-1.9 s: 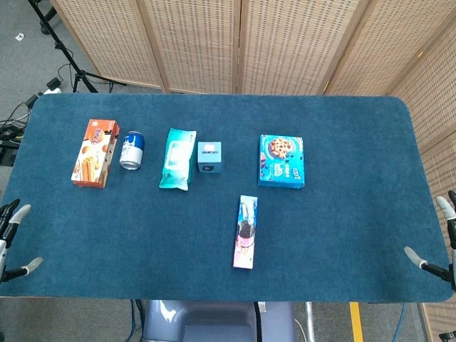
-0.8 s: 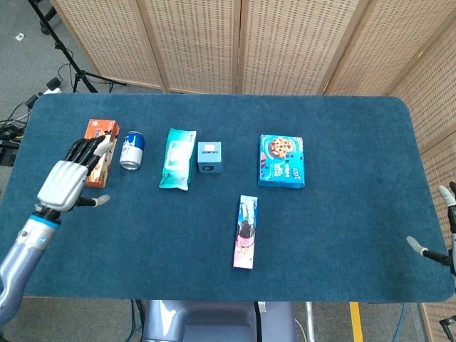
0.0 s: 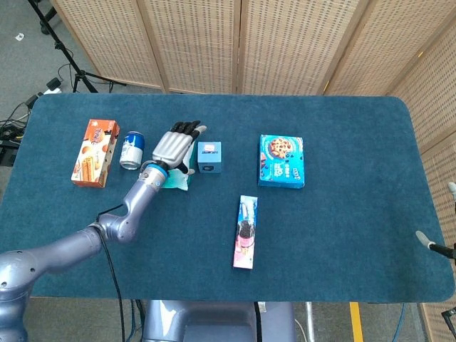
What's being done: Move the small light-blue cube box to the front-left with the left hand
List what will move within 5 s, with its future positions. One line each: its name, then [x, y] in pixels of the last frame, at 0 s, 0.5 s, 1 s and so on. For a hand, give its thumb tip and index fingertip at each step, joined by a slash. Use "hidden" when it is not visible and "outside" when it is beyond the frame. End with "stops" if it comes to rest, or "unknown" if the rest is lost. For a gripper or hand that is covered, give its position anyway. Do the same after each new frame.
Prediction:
small light-blue cube box: [209, 157] [209, 157] [215, 161] [171, 167] [125, 198] [103, 222] [98, 227] [98, 227] [98, 228] [112, 217] [129, 222]
left hand: [194, 172]/[206, 128] [208, 174]/[219, 134] [215, 172]/[222, 140] [171, 182]/[179, 147] [125, 213]/[132, 180] [102, 236]/[110, 205] [95, 244]/[108, 198] [92, 245]/[105, 199] [104, 242]/[111, 214] [118, 230]/[119, 201] [131, 235]/[130, 206]
right hand: [417, 232]/[450, 183] [418, 232]/[450, 183] [415, 232]/[446, 183] [404, 238]/[429, 188] [395, 245]/[414, 194] [394, 247]/[412, 196] [395, 247]/[416, 195] [398, 247]/[420, 195] [400, 244]/[425, 194] stops

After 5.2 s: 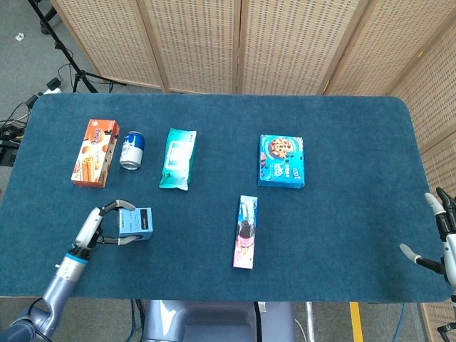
small light-blue cube box: [135, 224] [123, 230] [123, 230] [123, 229] [123, 229] [124, 230] [125, 229] [131, 215] [135, 217] [137, 221] [138, 223]
left hand: [137, 237]/[135, 208] [133, 242]/[135, 207] [126, 244]/[119, 197] [131, 242]/[120, 193] [140, 238]/[128, 193] [142, 236]/[130, 196] [140, 230]/[133, 205] [144, 225]/[138, 200] [140, 225]/[135, 206] [142, 227]/[135, 209] [143, 231]/[139, 199]
right hand: [400, 244]/[426, 194] [404, 244]/[432, 193] [405, 245]/[434, 194] stops

